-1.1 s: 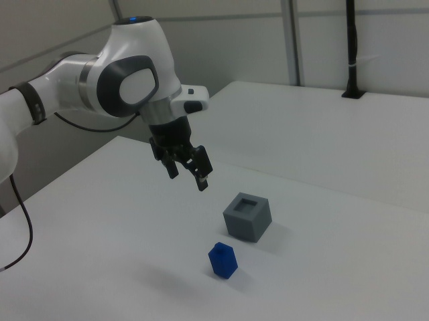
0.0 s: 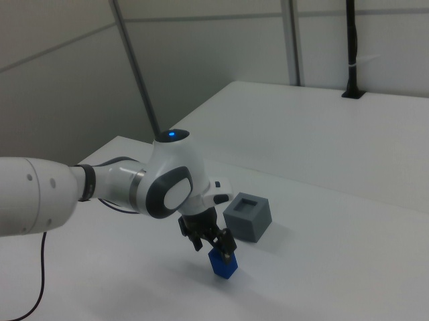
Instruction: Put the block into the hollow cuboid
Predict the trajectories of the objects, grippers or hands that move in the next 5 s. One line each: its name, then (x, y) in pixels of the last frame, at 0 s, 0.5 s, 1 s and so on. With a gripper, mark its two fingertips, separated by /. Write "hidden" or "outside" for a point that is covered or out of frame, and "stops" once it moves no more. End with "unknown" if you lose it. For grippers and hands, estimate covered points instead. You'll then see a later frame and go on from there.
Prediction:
blue block: (223, 261) (226, 243) (229, 226) (232, 211) (239, 205) (246, 199) (246, 197) (243, 197) (243, 199) stops
gripper: (228, 260)/(201, 249) (228, 263)/(210, 255) (233, 235)/(218, 230) (239, 212)/(223, 209) (251, 201)/(235, 198) (254, 199)/(239, 195) (252, 198)/(236, 194) (248, 199)/(233, 195) (247, 201)/(229, 197) (244, 200)/(215, 192) (220, 191)/(191, 184)

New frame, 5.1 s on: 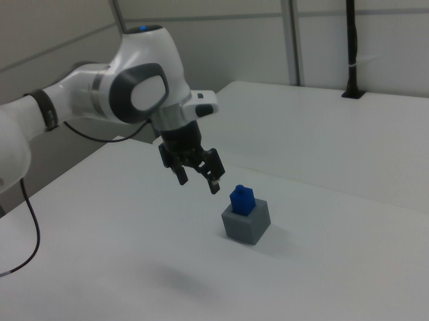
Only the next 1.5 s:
gripper: (216, 191)/(187, 183) (204, 195)/(176, 185) (203, 198)/(176, 187) (206, 198)/(179, 187)

